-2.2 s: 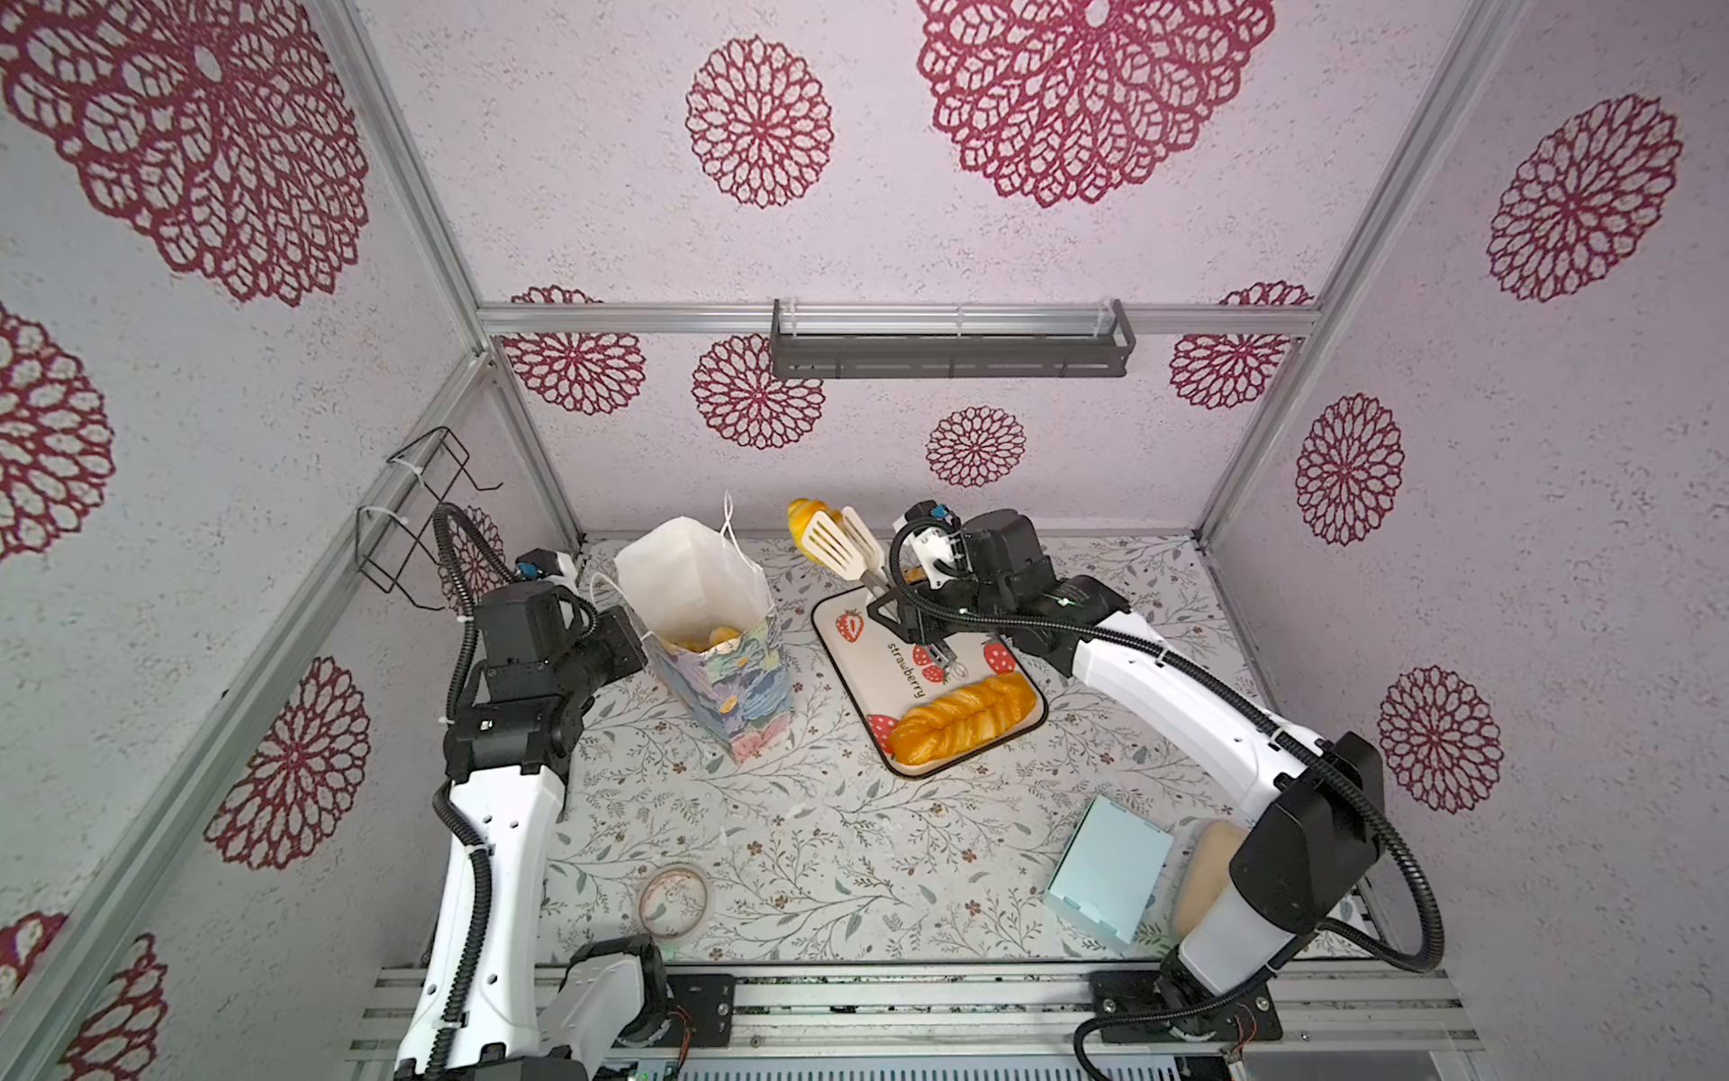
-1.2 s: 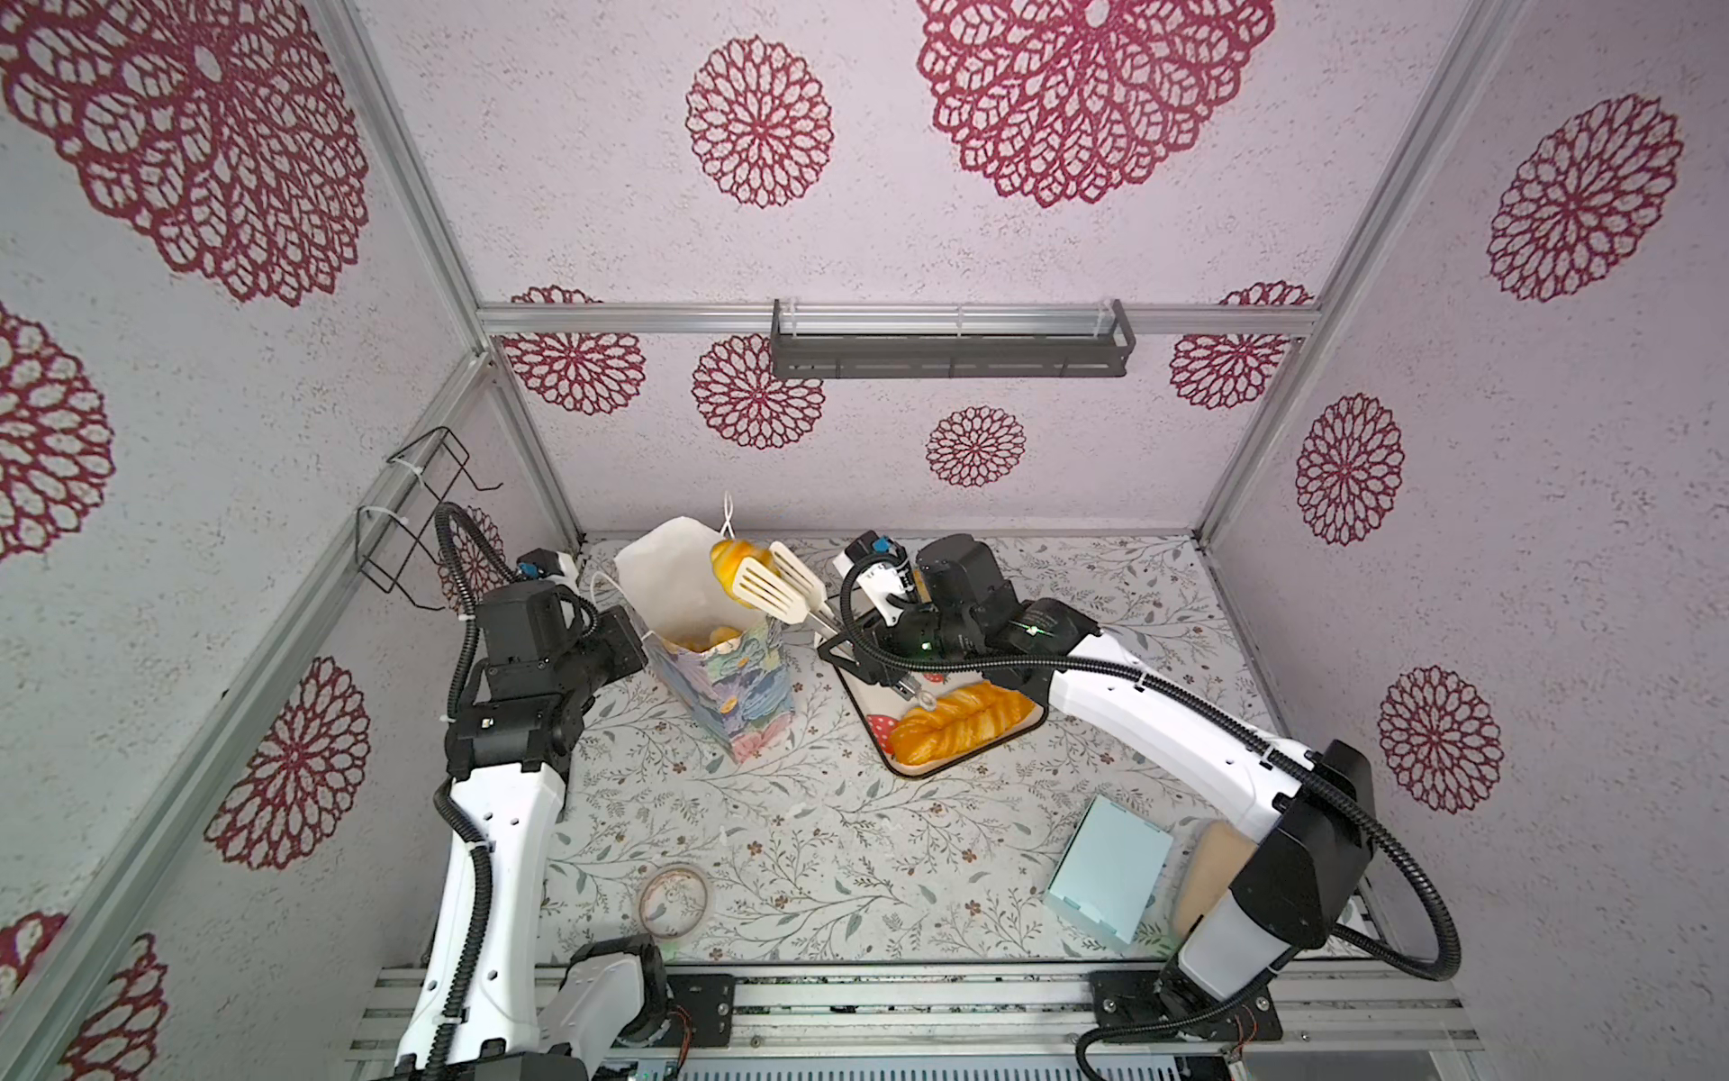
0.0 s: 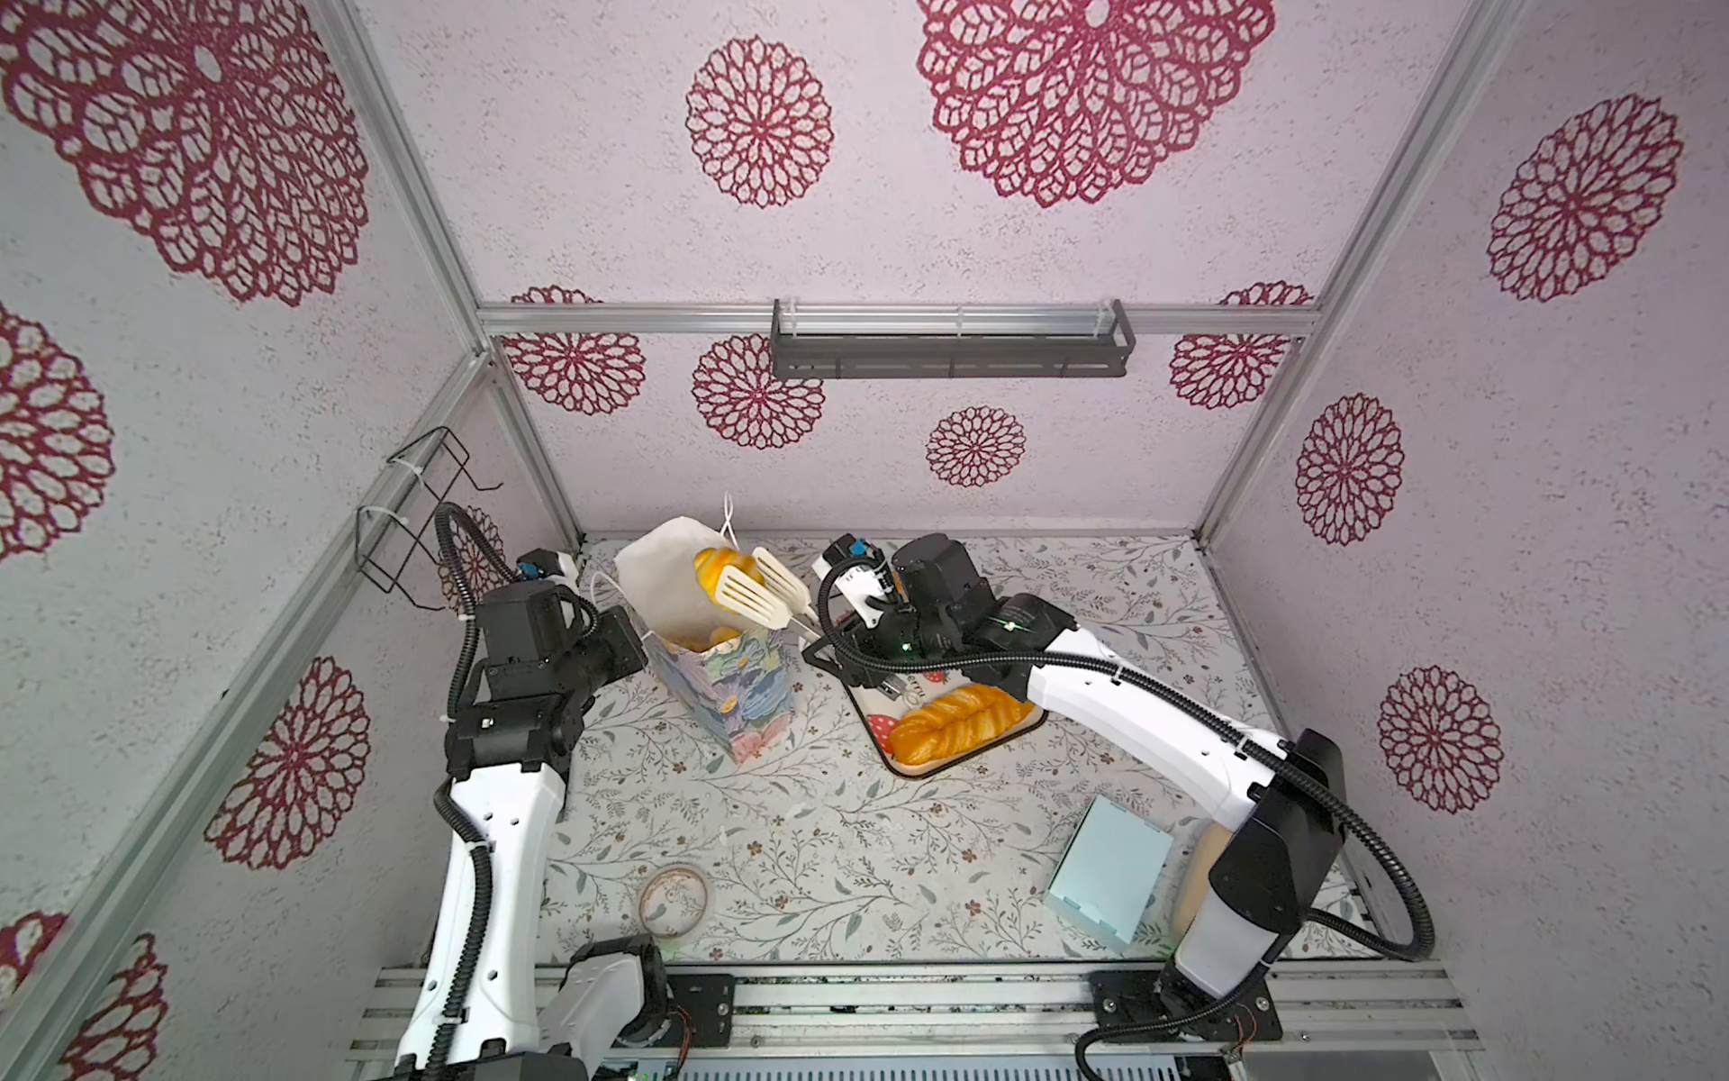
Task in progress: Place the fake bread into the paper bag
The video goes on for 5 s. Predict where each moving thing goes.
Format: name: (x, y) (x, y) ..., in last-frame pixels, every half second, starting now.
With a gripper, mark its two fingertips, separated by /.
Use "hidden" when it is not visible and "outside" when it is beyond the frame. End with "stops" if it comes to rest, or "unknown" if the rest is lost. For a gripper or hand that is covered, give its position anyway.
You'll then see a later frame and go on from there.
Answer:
small round bread roll: (724, 573) (723, 604) (712, 630) (674, 634) stops
tongs with white slotted tips: (800, 630) (800, 628) (800, 625) (815, 611) (884, 575) (957, 553) (986, 571) (1003, 580) (993, 599) (974, 607) (967, 613)
robot's right gripper: (804, 657)/(824, 640) (803, 659)/(824, 642) (799, 659)/(826, 638) (808, 647)/(836, 625) (877, 597)/(909, 583) (938, 574)/(971, 573) (964, 585)/(996, 591) (985, 594)/(1016, 604) (979, 618)/(1009, 628) (965, 618)/(993, 629) (951, 618)/(979, 628)

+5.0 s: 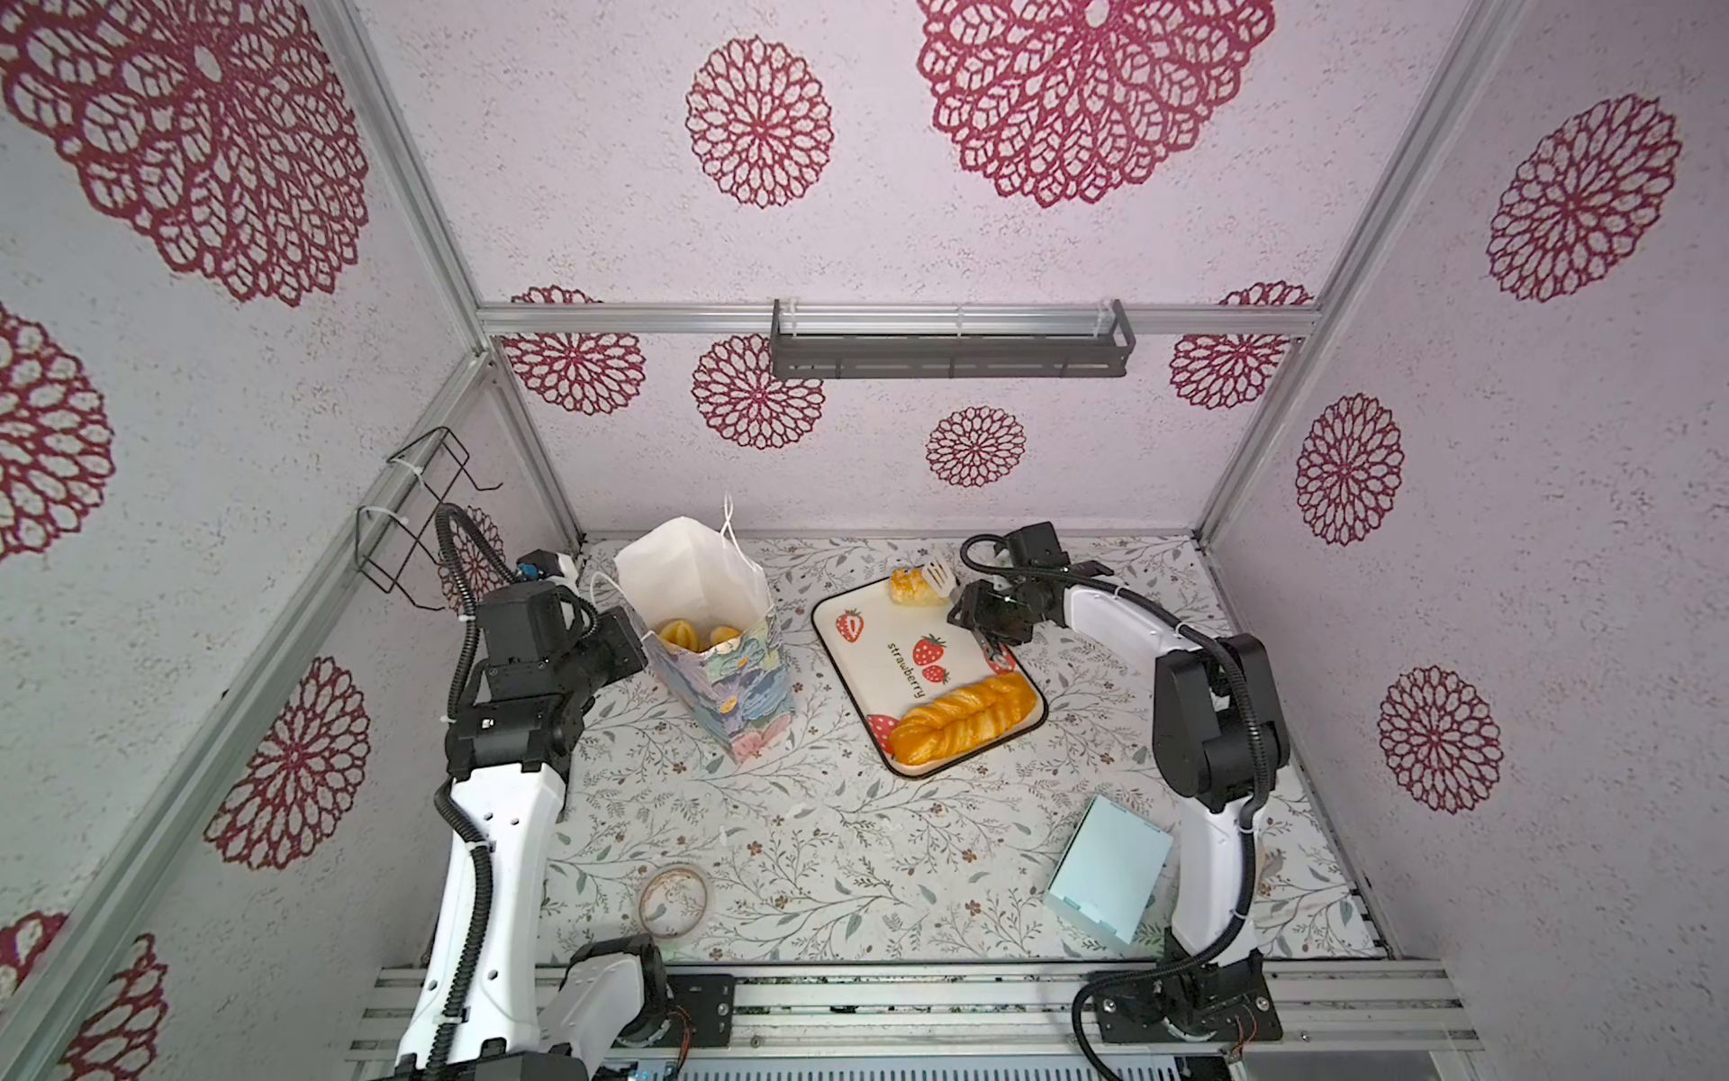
small oblong bread roll: (921, 584) (921, 584) (921, 584) (921, 584) (920, 584) (918, 588) (917, 591) (908, 569) (863, 546) (802, 538) (744, 537)
tongs with white slotted tips: (967, 613) (963, 613) (966, 617) (967, 619) (968, 616) (972, 619) (976, 624) (973, 607) (941, 590) (898, 584) (856, 581)
robot's right gripper: (951, 618)/(979, 628) (948, 623)/(972, 632) (951, 629)/(970, 636) (953, 630)/(969, 636) (950, 625)/(971, 633) (954, 626)/(969, 632) (960, 634)/(976, 640) (959, 628)/(973, 636) (932, 594)/(944, 600) (886, 598)/(896, 601) (845, 603)/(855, 601)

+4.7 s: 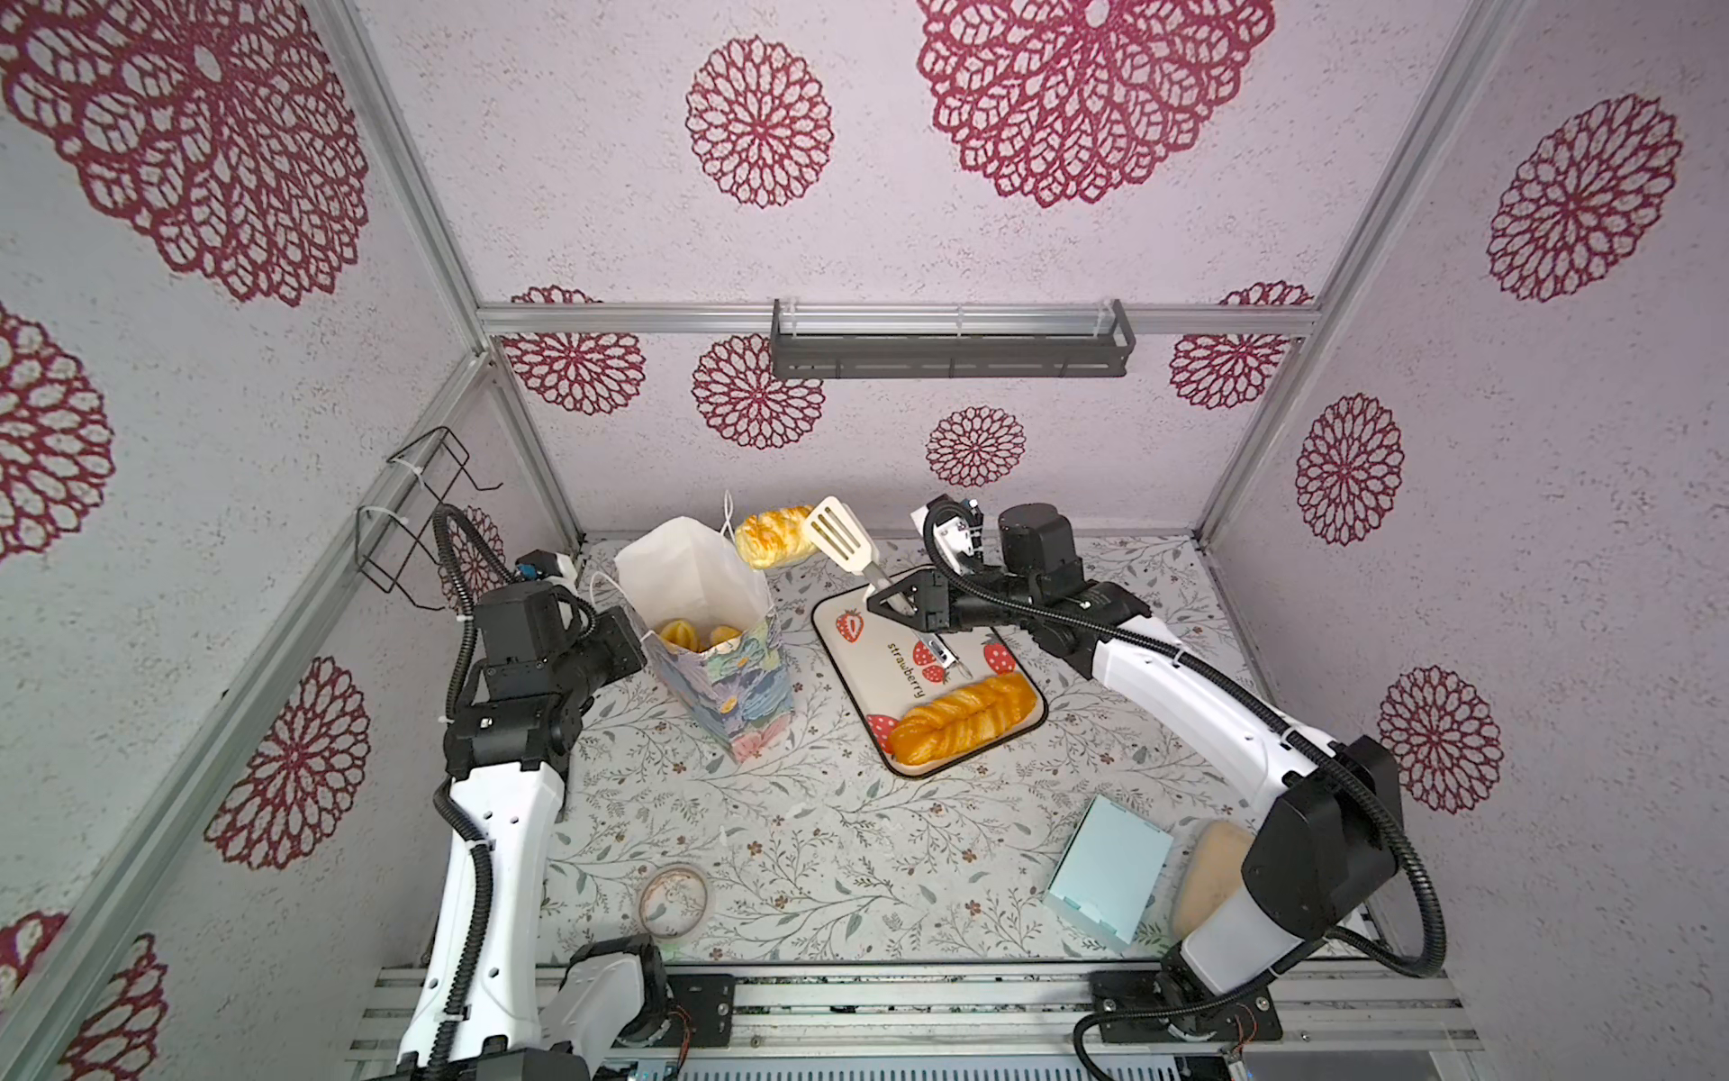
small oblong bread roll: (778, 535) (721, 538) (717, 569) (718, 591) (719, 633) stops
tongs with white slotted tips: (881, 581) (840, 581) (831, 606) (827, 617) (825, 617) (832, 611) (867, 600) (940, 613) (990, 673) (1025, 712) (1052, 735)
robot's right gripper: (869, 603)/(879, 605) (830, 607)/(840, 604) (820, 631)/(831, 629) (821, 643)/(833, 640) (817, 643)/(833, 639) (821, 642)/(838, 637) (860, 618)/(880, 612) (928, 629)/(948, 632) (976, 703)/(998, 712) (1011, 744)/(1034, 758) (1036, 751)/(1059, 771)

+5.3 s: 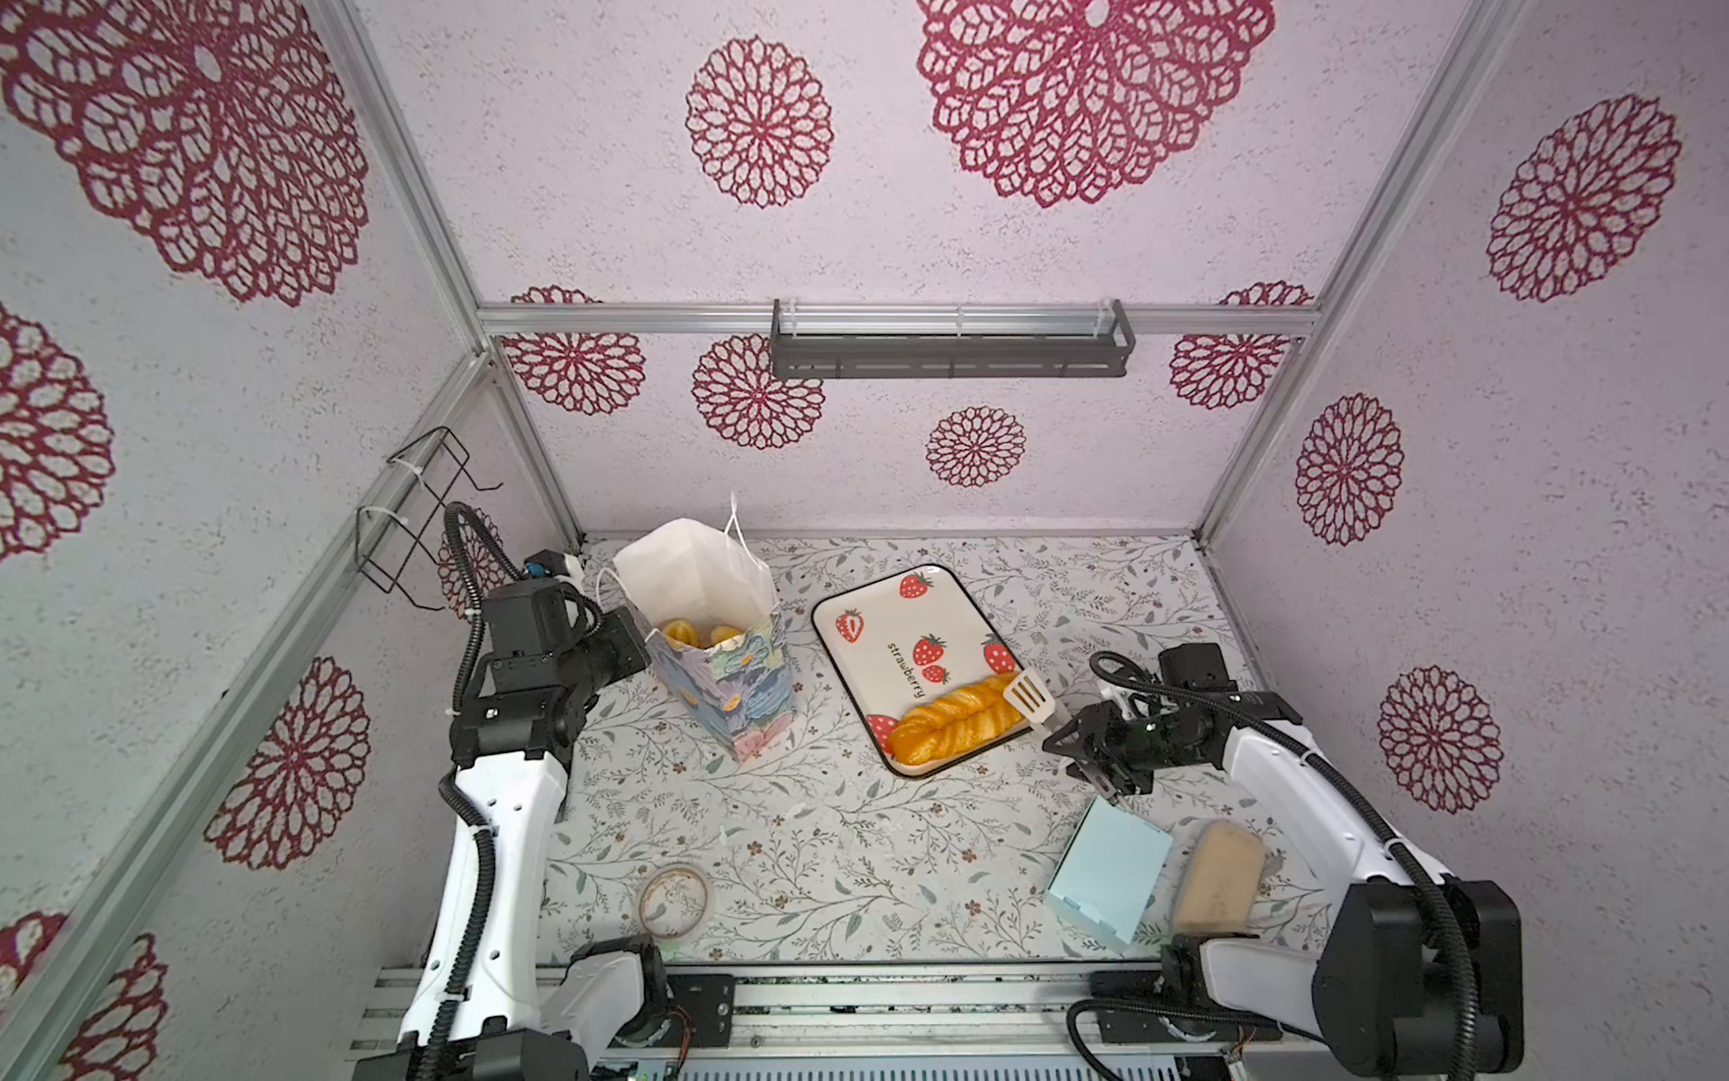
long braided bread loaf: (962, 719) (962, 719) (962, 719) (962, 719) (962, 717) (962, 715) (963, 701) (967, 674) (977, 630) (990, 572) (976, 518)
tongs with white slotted tips: (1062, 735) (1062, 735) (1058, 734) (1055, 731) (1054, 730) (1054, 732) (1055, 723) (1063, 701) (1074, 665) (1086, 615) (1077, 565)
robot's right gripper: (1044, 747)/(1066, 770) (1041, 744)/(1060, 768) (1036, 742)/(1053, 768) (1033, 737)/(1048, 763) (1031, 734)/(1045, 761) (1030, 739)/(1039, 755) (1035, 727)/(1041, 739) (1041, 716)/(1046, 725) (1051, 676)/(1056, 685) (1067, 619)/(1072, 627) (1061, 573)/(1067, 579)

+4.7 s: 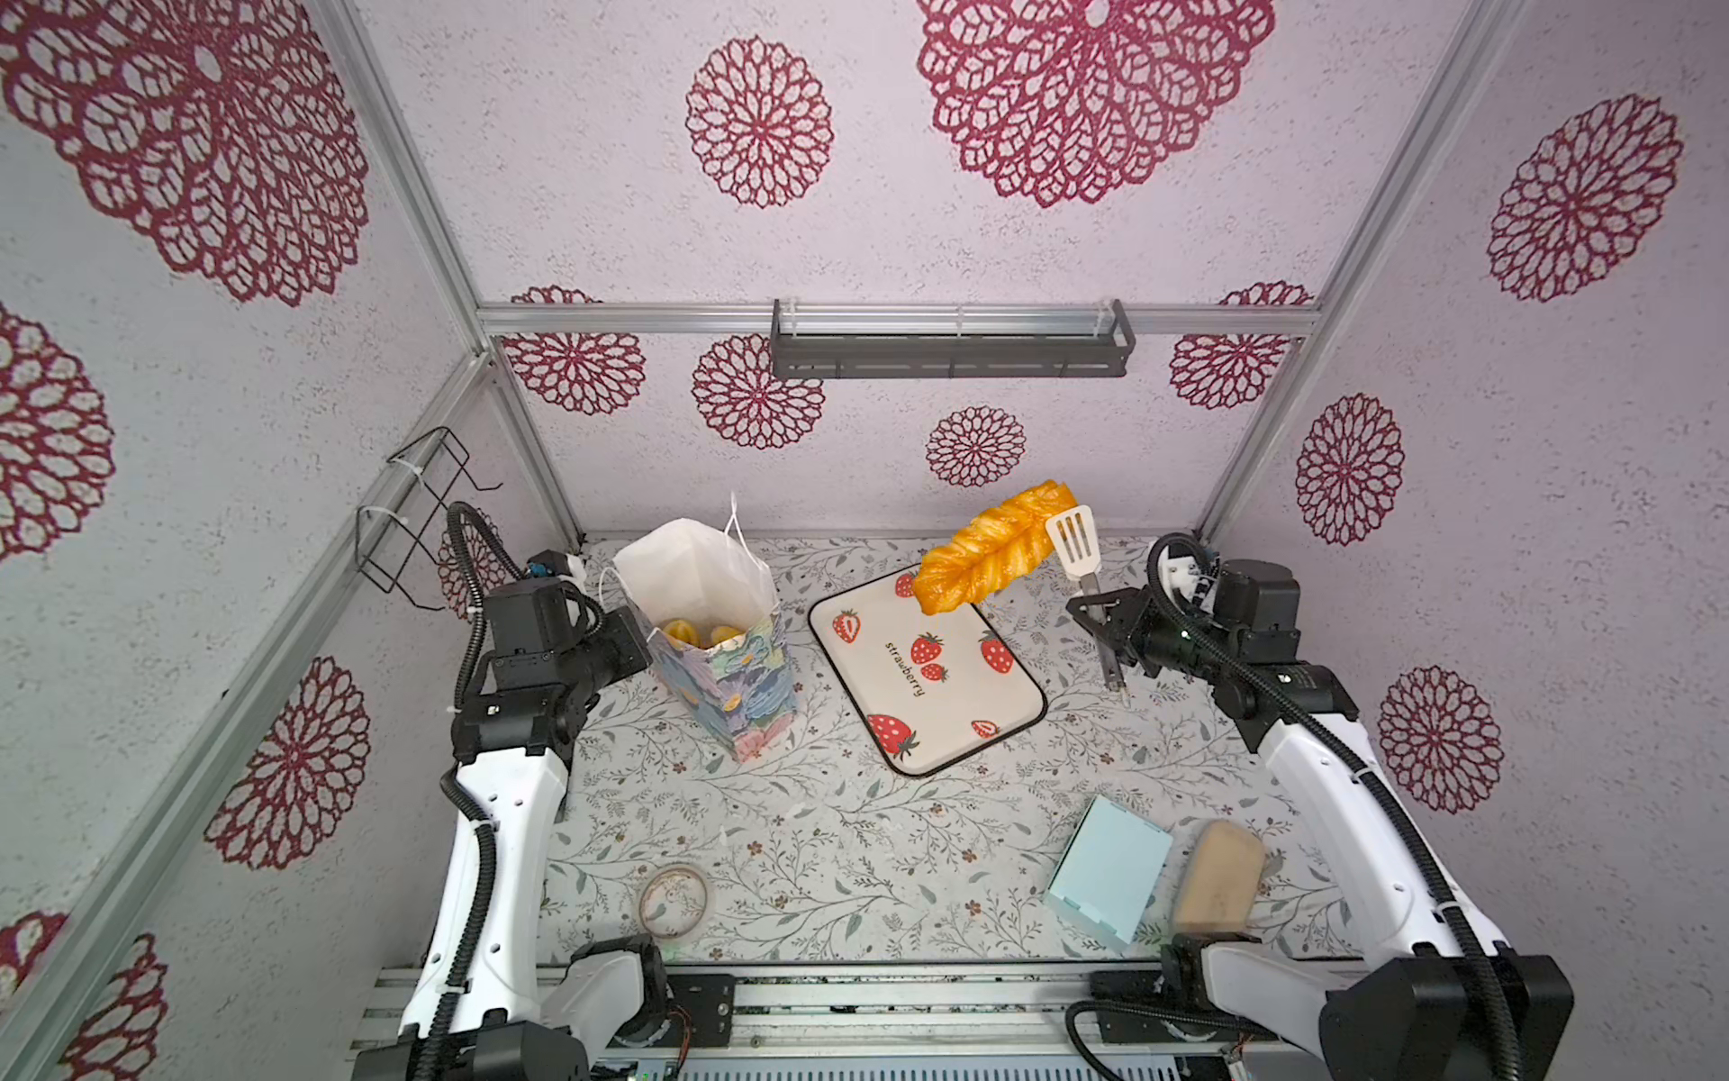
long braided bread loaf: (994, 549) (964, 497) (883, 476) (798, 480) (725, 516) (712, 550) (706, 580) (705, 593) stops
tongs with white slotted tips: (1091, 595) (1067, 546) (996, 515) (914, 504) (841, 521) (810, 542) (792, 572) (780, 585) (788, 583) (830, 579) (958, 563)
robot's right gripper: (1068, 605)/(1074, 613) (1045, 560)/(1051, 566) (976, 534)/(982, 538) (899, 522)/(908, 522) (828, 542)/(839, 539) (804, 567)/(815, 561) (791, 601)/(803, 592) (779, 618)/(809, 595) (783, 613)/(816, 589) (829, 610)/(863, 588) (954, 576)/(990, 569)

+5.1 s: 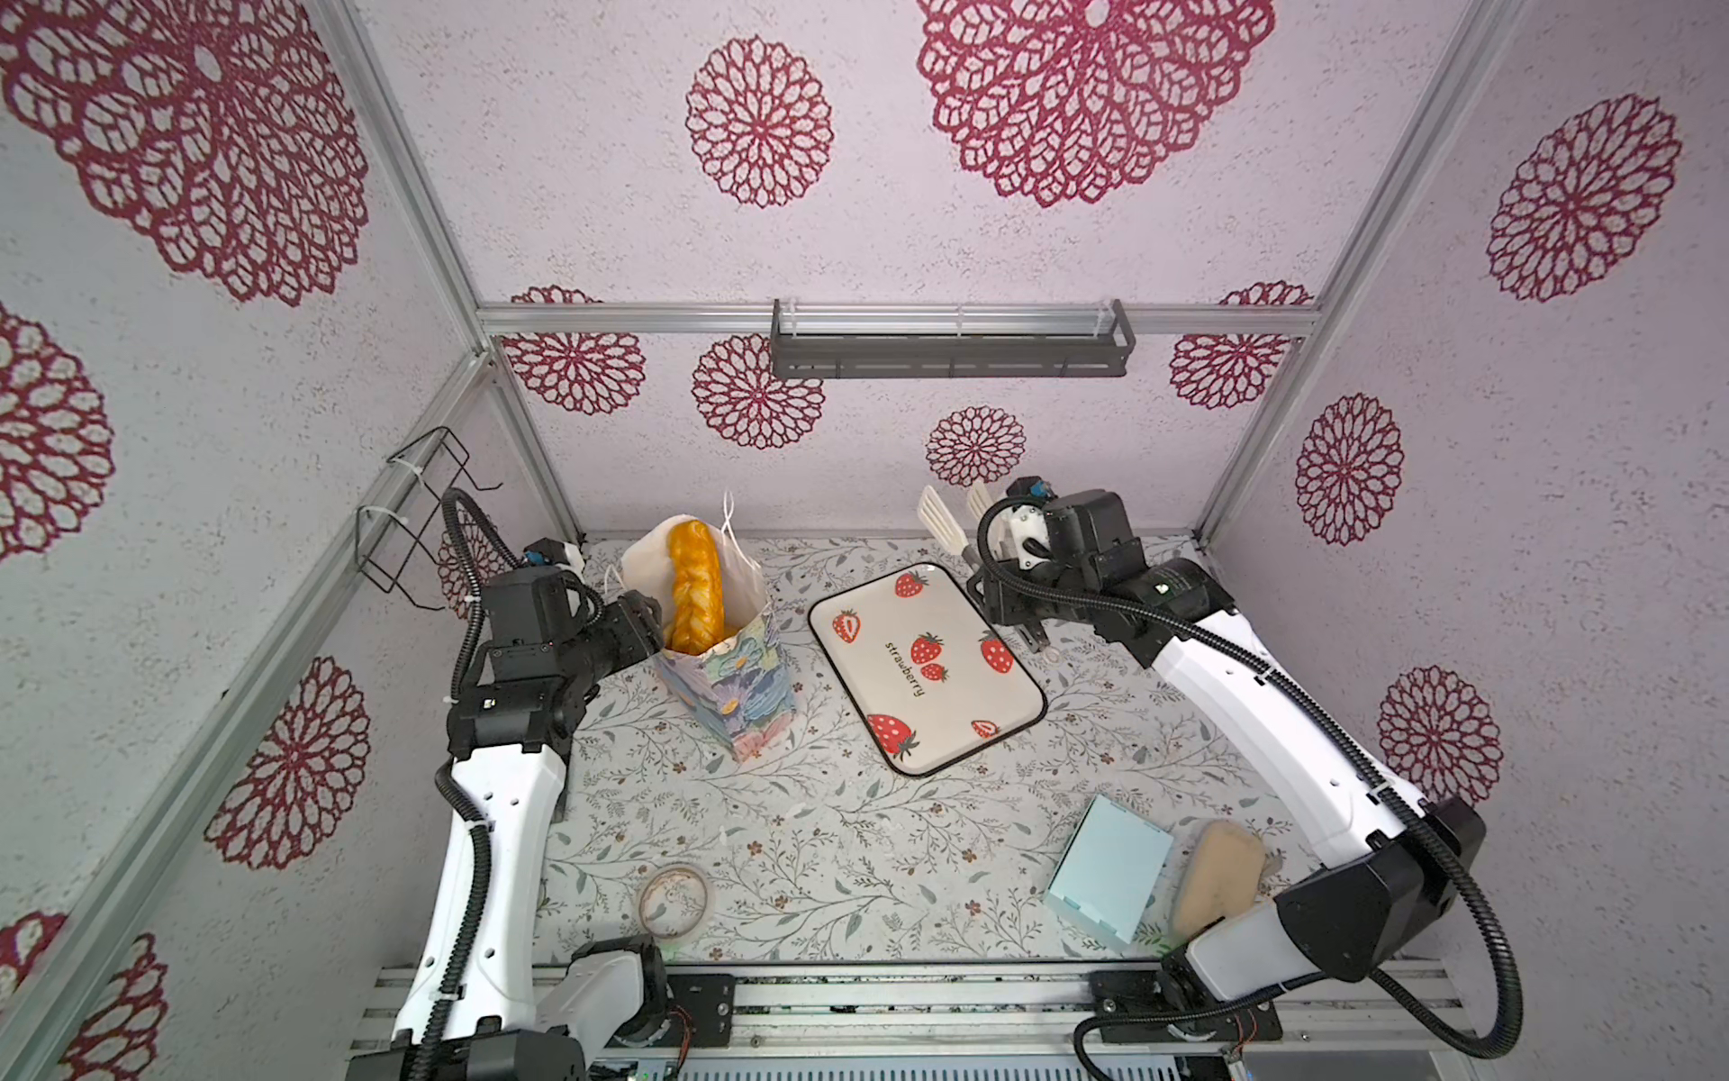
tongs with white slotted tips: (986, 559) (1058, 583) (1080, 607) (1094, 627) (1089, 635) (1075, 627) (1054, 611) stops
robot's left gripper: (611, 628)/(658, 606) (596, 654)/(669, 627) (612, 679)/(689, 663) (647, 701)/(722, 696) (652, 697)/(727, 698) (654, 696)/(728, 698) (653, 695)/(727, 697) (653, 695)/(727, 697) (661, 697)/(734, 698) (658, 702)/(731, 699) (640, 698)/(714, 695)
robot's right gripper: (970, 586)/(1006, 580) (1037, 603)/(1071, 608) (1068, 623)/(1100, 633) (1077, 643)/(1108, 654) (1071, 653)/(1100, 665) (1067, 647)/(1096, 657) (1052, 626)/(1083, 634) (1037, 623)/(1092, 634) (1046, 642)/(1104, 655) (1065, 637)/(1125, 654) (1082, 649)/(1145, 667)

